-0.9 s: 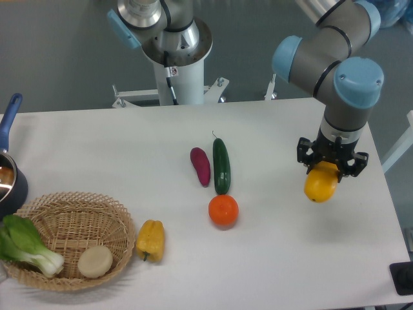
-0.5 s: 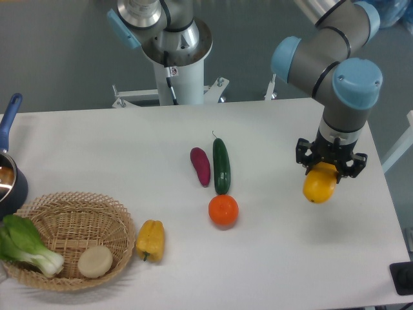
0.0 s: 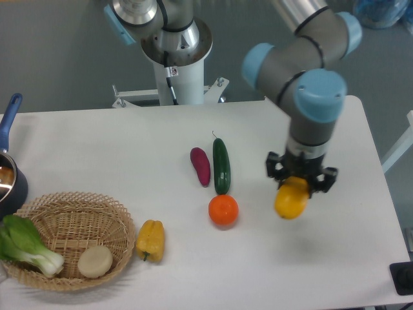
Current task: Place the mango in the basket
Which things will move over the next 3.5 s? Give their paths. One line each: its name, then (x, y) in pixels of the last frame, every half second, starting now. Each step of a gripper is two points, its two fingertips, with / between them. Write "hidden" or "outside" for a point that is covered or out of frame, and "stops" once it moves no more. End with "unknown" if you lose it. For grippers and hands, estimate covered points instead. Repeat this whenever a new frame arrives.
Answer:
yellow mango: (292, 197) (206, 208) (121, 218) (79, 227) (86, 231) stops
gripper: (309, 191)/(299, 189) (214, 230)/(205, 226) (112, 237)/(100, 228) (87, 231)/(68, 210) (91, 228)/(70, 203) (149, 218)/(119, 199) (277, 195)/(239, 187) (320, 187)/(280, 179)

